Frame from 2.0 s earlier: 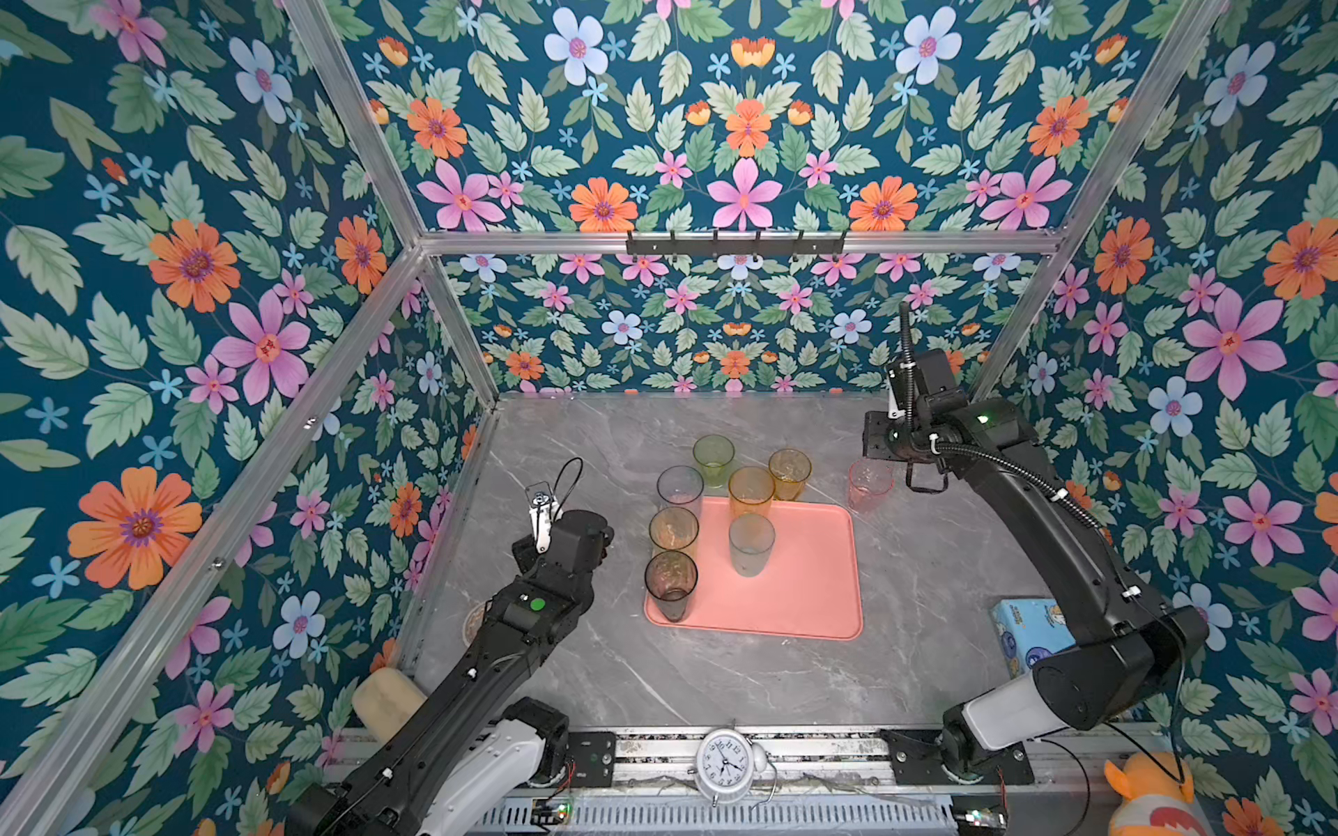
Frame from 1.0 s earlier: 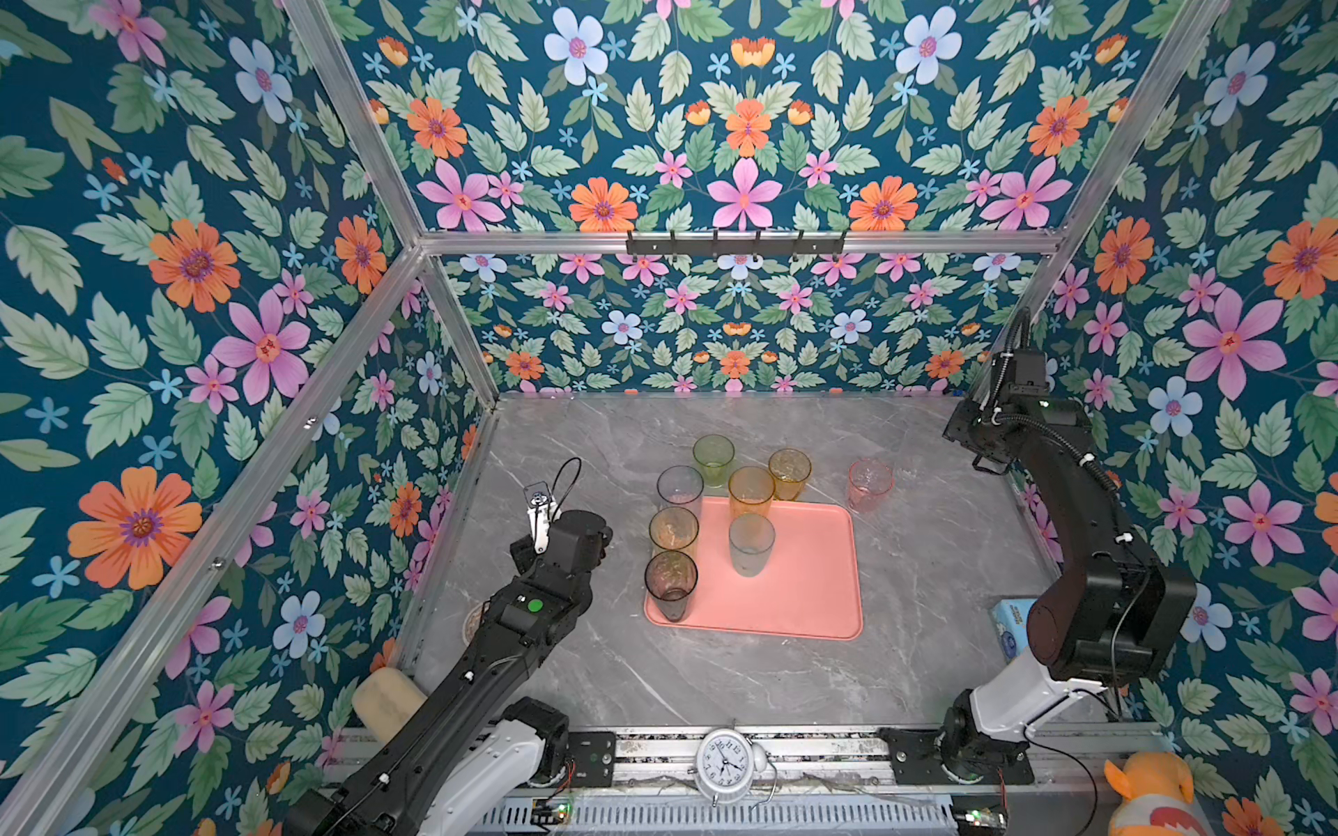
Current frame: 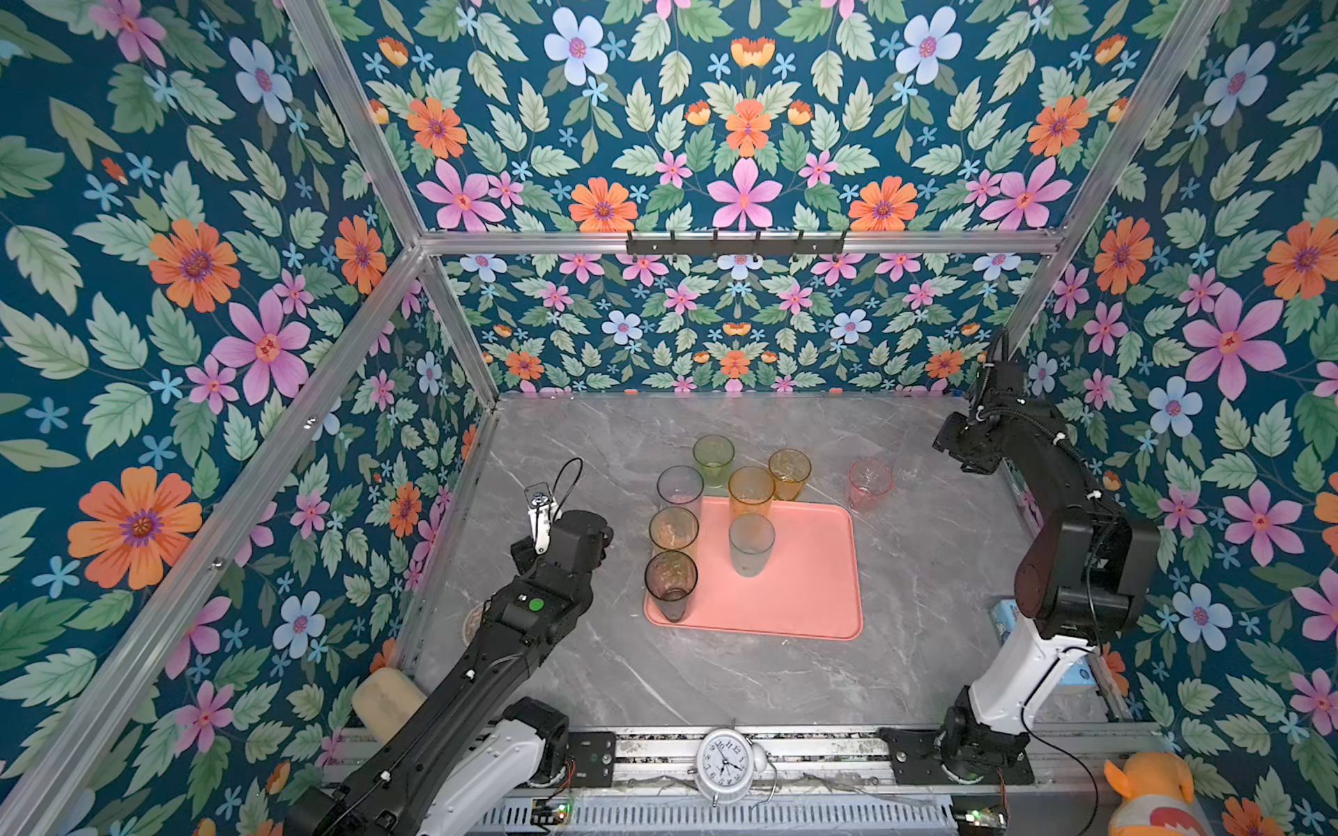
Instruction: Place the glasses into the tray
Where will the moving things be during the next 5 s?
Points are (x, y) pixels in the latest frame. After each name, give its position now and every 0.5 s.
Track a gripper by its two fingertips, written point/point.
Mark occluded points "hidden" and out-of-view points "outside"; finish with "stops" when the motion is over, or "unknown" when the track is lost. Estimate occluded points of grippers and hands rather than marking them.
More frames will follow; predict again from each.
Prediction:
clear glass: (886, 470) (886, 470) (886, 470) (886, 470) (886, 470) (897, 458) (908, 438) (904, 429) (888, 433) (859, 471) (834, 514)
right gripper: (934, 445)/(949, 456) (932, 447)/(945, 458) (932, 449)/(942, 457) (931, 450)/(939, 456) (930, 451)/(937, 456) (935, 441)/(942, 447) (942, 426)/(948, 432) (936, 424)/(942, 430) (922, 436)/(929, 441) (893, 472)/(899, 476) (861, 512)/(868, 516)

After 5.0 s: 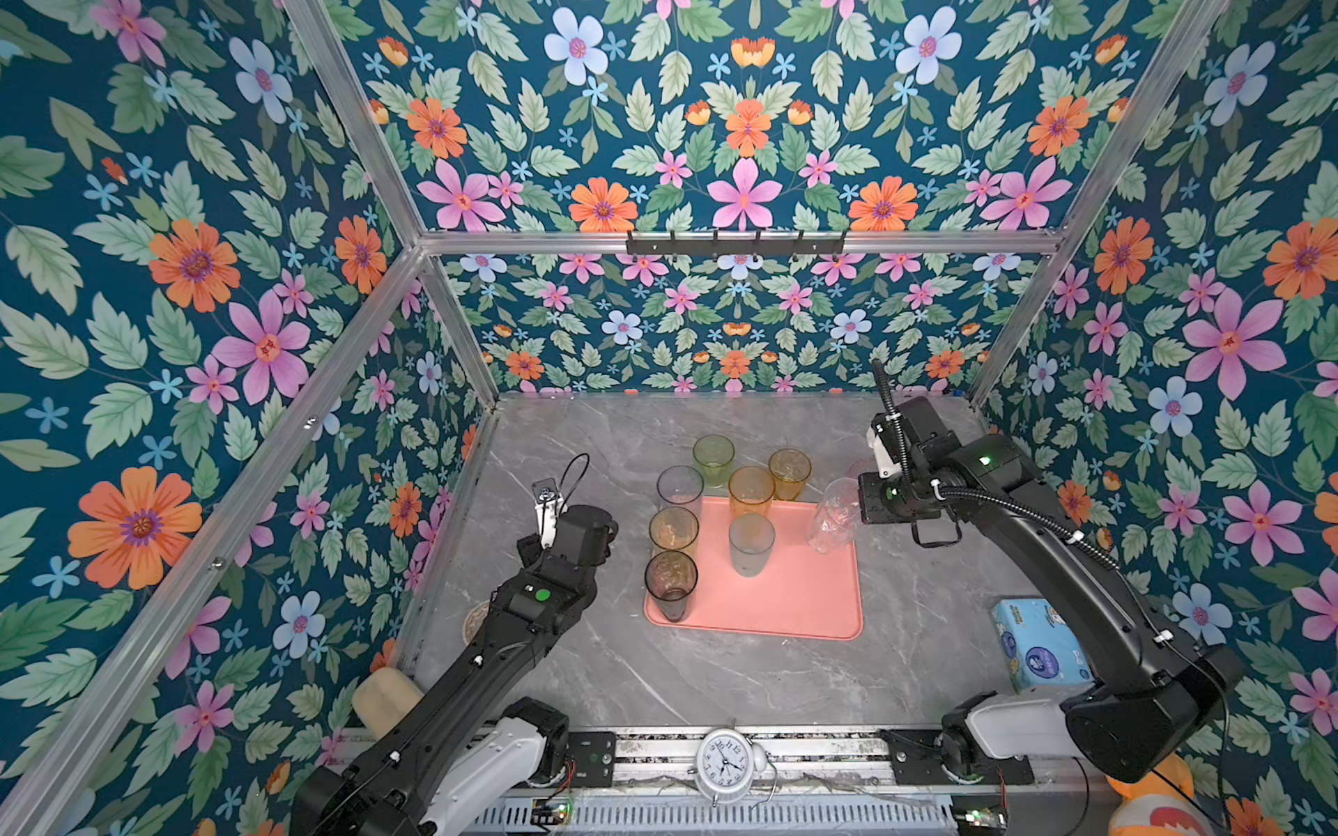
clear glass: (834, 514) (803, 562) (778, 581) (761, 586) (750, 586) stops
right gripper: (861, 512)/(868, 516) (826, 554)/(832, 558) (797, 571)/(803, 575) (779, 575)/(785, 579) (765, 576)/(771, 580) (758, 574)/(765, 578) (754, 573)/(762, 577) (751, 566)/(767, 571) (759, 519)/(779, 523) (756, 458)/(777, 462) (748, 434)/(769, 438)

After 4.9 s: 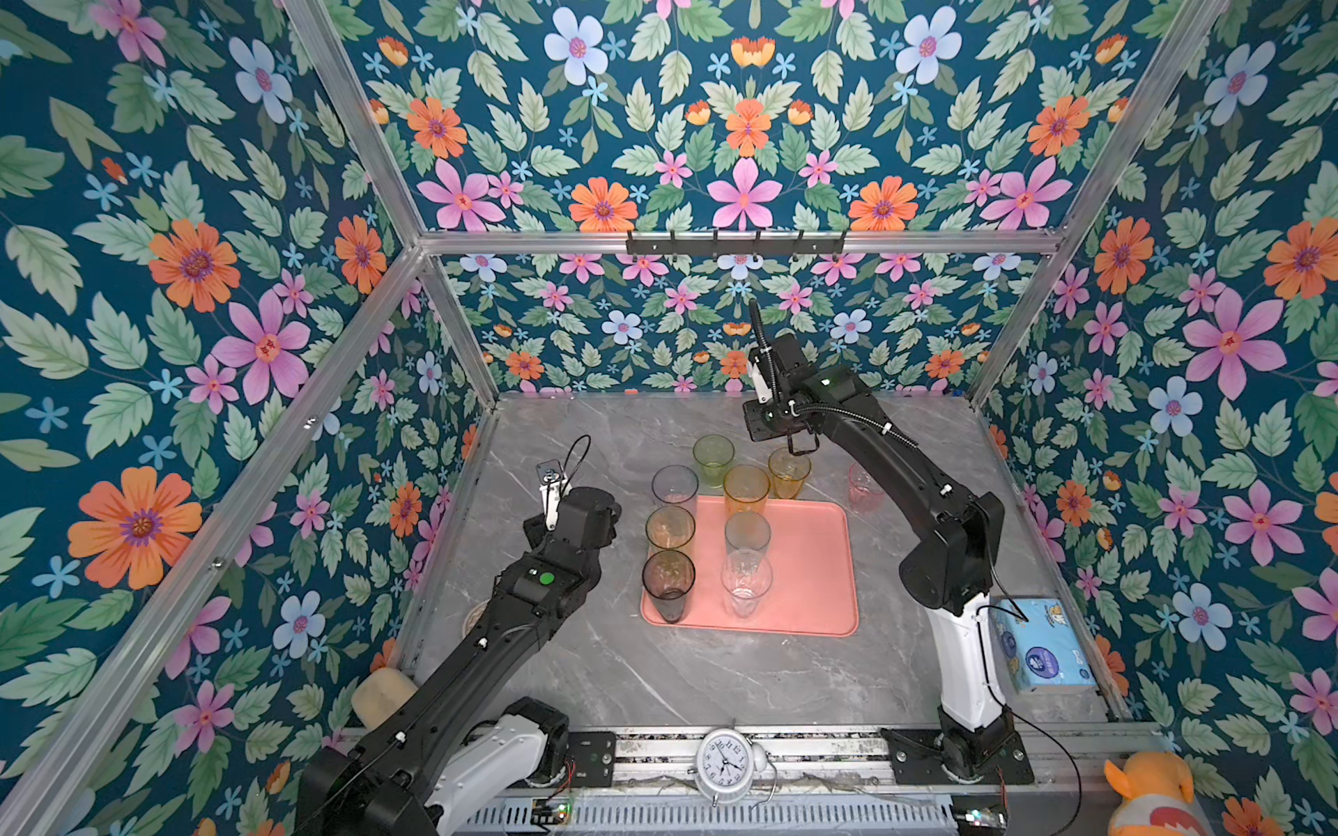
green glass: (713, 460) (713, 460) (713, 460) (713, 460) (713, 460) (713, 460) (713, 460) (713, 460) (716, 452) (723, 436) (743, 418)
right gripper: (748, 435)/(769, 439) (744, 433)/(765, 437) (734, 443)/(755, 447) (730, 447)/(751, 451) (725, 451)/(745, 455) (722, 454)/(739, 458) (726, 455)/(735, 458) (727, 456)/(734, 458) (730, 448)/(736, 451) (738, 435)/(744, 437) (758, 418)/(764, 420)

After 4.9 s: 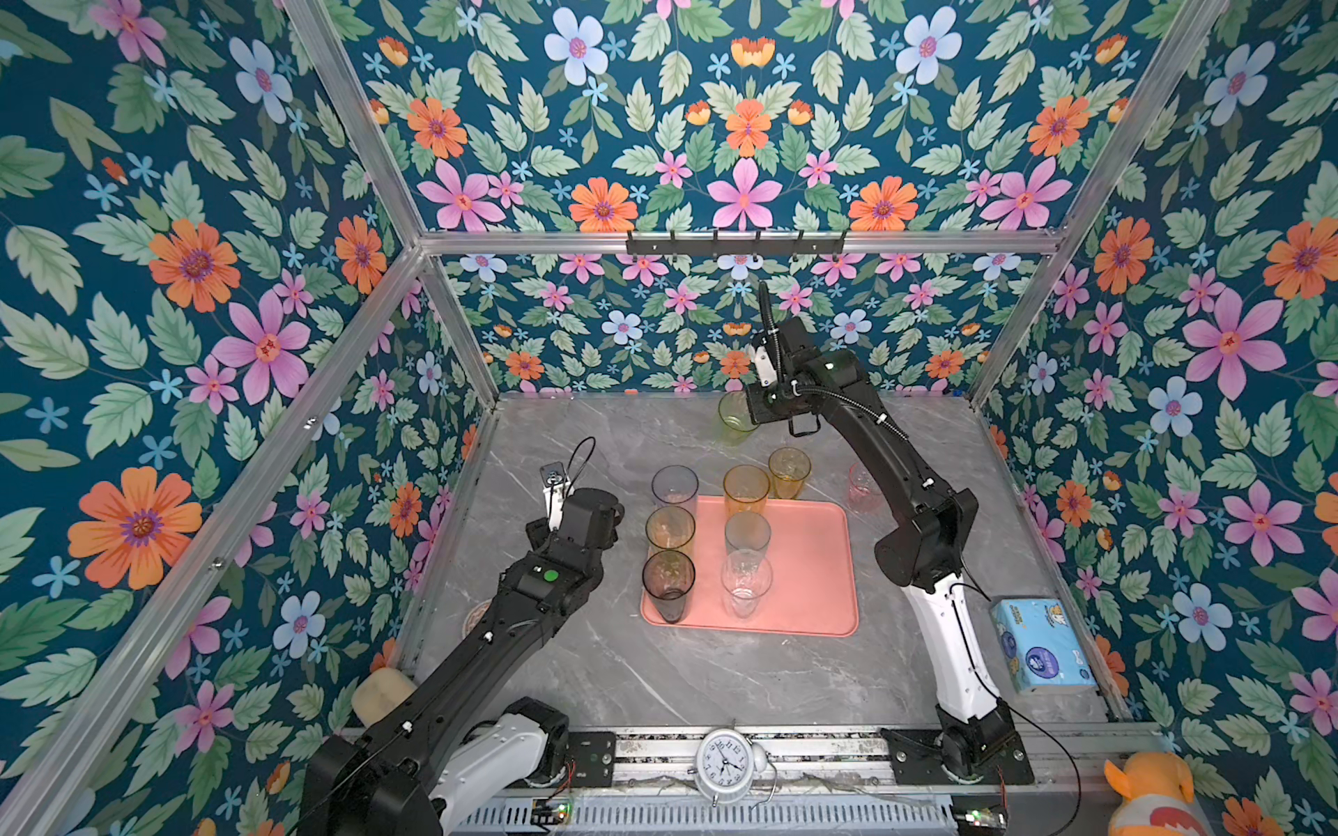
green glass: (738, 418) (763, 416) (793, 440) (816, 475) (821, 512) (814, 519) (808, 520) stops
left gripper: (581, 527)/(615, 529) (592, 504)/(625, 506) (599, 485)/(632, 488) (600, 480)/(633, 484) (601, 482)/(635, 486) (602, 485)/(636, 490) (602, 489)/(636, 493) stops
right gripper: (753, 418)/(759, 420) (780, 416)/(786, 418) (810, 440)/(816, 442) (833, 476)/(839, 478) (836, 514)/(842, 516) (828, 520)/(835, 522) (821, 520)/(827, 522) (815, 520)/(822, 522) (811, 516)/(823, 520) (809, 500)/(828, 504) (807, 468)/(826, 472)

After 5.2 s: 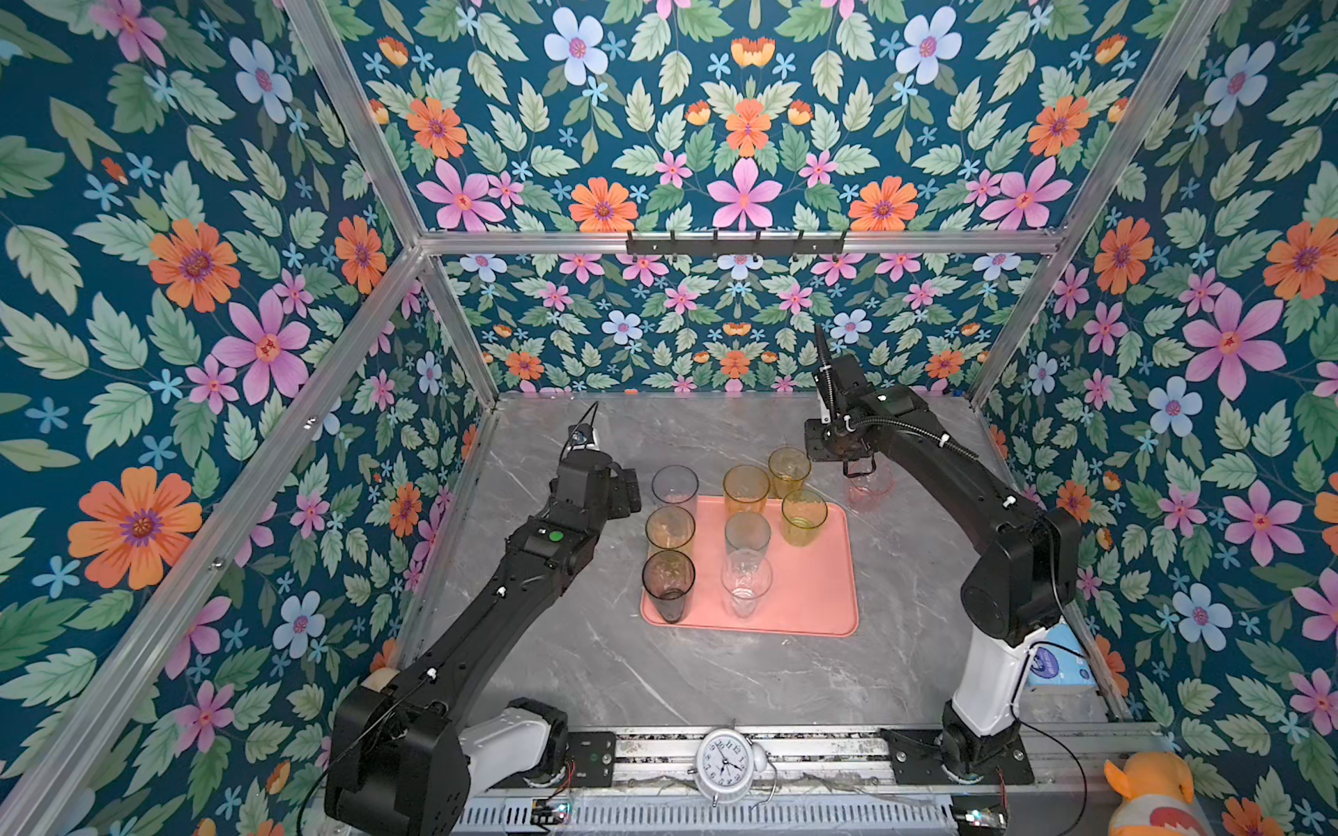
short amber glass: (788, 472) (788, 472) (788, 472) (788, 472) (788, 472) (790, 470) (798, 456) (805, 442) (822, 447) (828, 474) (825, 512)
right gripper: (807, 456)/(826, 460) (805, 447)/(824, 451) (798, 456)/(817, 460) (797, 462)/(811, 466) (799, 464)/(807, 466) (800, 462)/(807, 464) (808, 449)/(814, 451) (816, 437)/(822, 439) (835, 444)/(842, 447) (843, 472)/(850, 474) (841, 510)/(848, 512)

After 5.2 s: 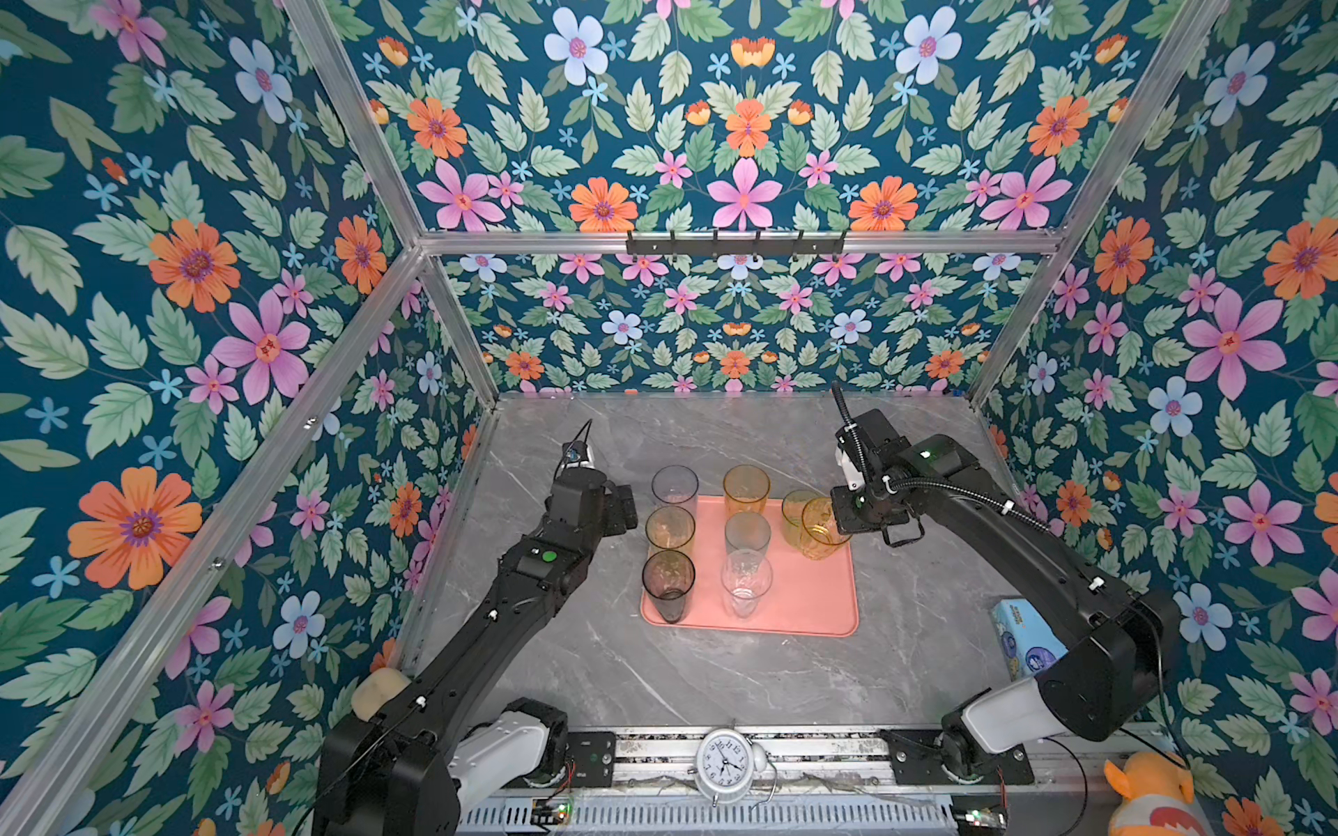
short amber glass: (824, 527) (817, 536) (811, 546) stops
right gripper: (840, 525)/(847, 527) (833, 534)/(839, 536) (825, 544)/(831, 546) (817, 554)/(824, 556) (817, 554)/(824, 556) (815, 552)/(830, 556) (824, 528)/(842, 532) (844, 498)/(863, 502) (868, 474)/(887, 479) (873, 476)/(891, 482) (874, 483)/(891, 489)

